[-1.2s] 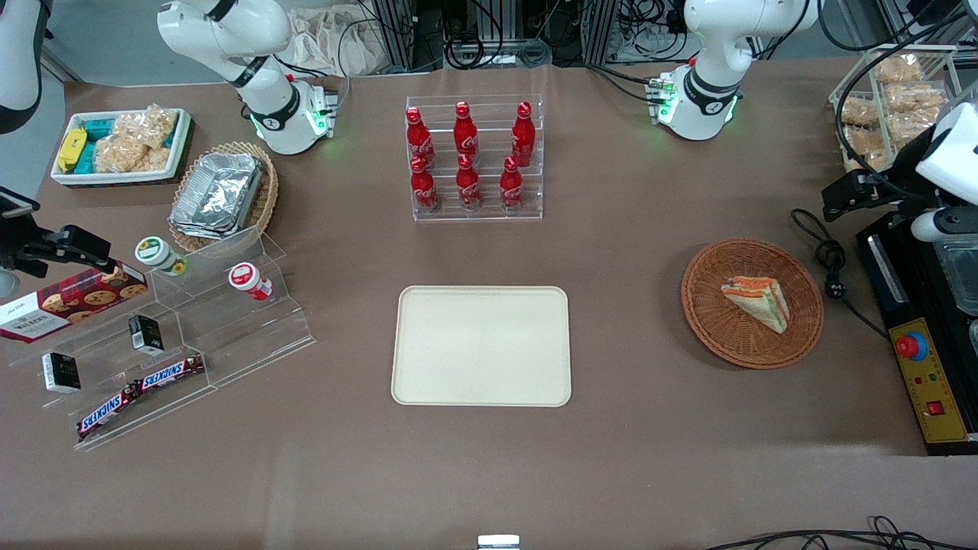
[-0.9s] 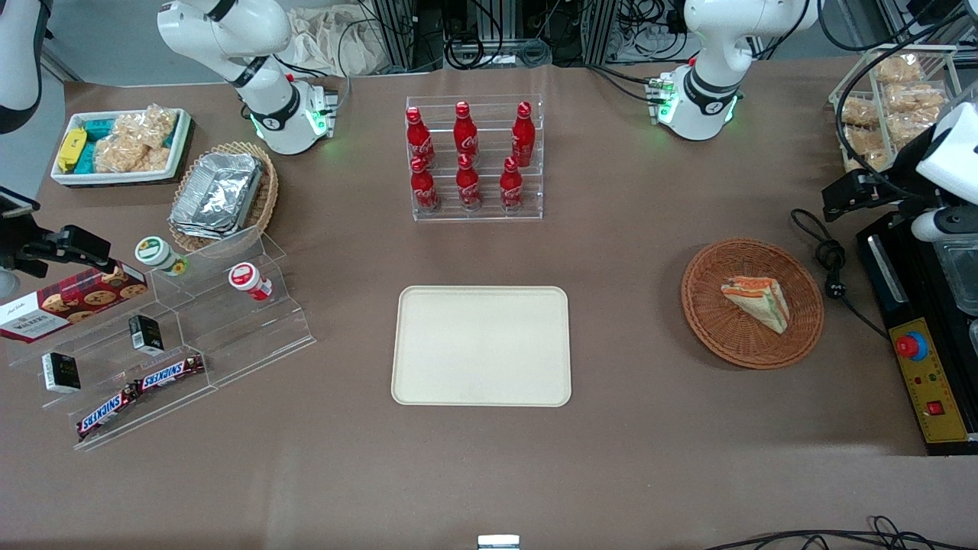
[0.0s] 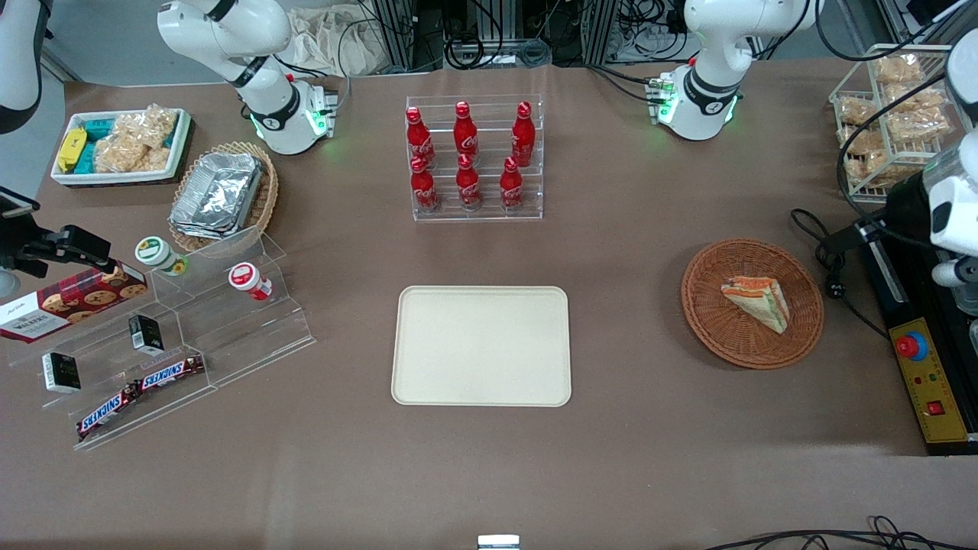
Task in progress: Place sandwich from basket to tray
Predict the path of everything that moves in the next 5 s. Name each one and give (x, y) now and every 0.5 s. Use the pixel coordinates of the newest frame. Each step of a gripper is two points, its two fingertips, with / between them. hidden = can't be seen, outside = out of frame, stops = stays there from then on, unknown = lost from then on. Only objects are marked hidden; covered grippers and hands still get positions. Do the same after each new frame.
triangular sandwich: (760, 299) (760, 299) (760, 299) (760, 299) (760, 299) (766, 295) (756, 284) (672, 284) (597, 303) (554, 333) (545, 339)
gripper: (831, 257)/(880, 232) (787, 286)/(822, 257) (761, 299)/(789, 269) (759, 313)/(784, 283) (752, 315)/(776, 287) (762, 305)/(773, 293) (773, 280)/(781, 274) (667, 287)/(676, 282) (570, 294)/(579, 291) (535, 320)/(544, 319) (531, 329)/(540, 329)

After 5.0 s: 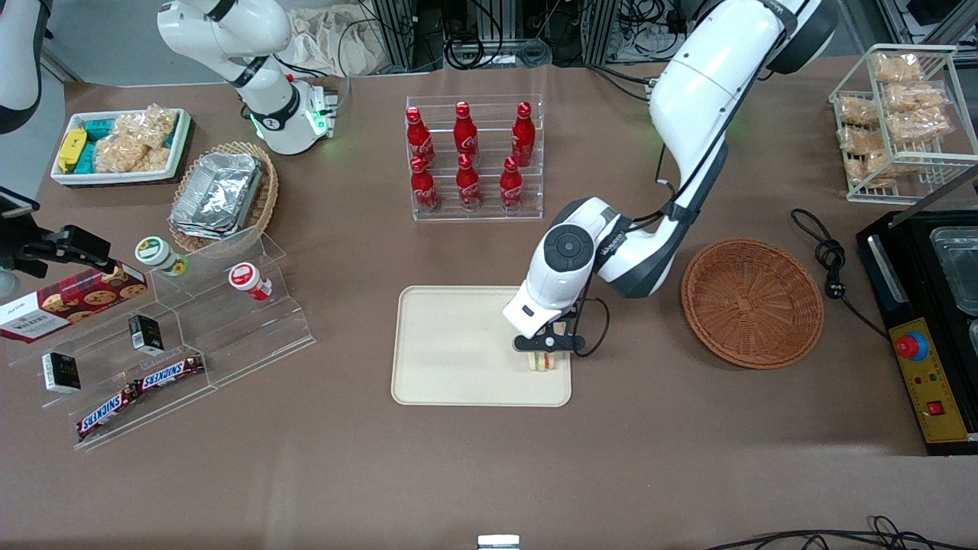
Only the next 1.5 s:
gripper: (531, 329)/(540, 328) (540, 330)/(550, 332) (529, 332)/(568, 332) (609, 310)/(661, 303)

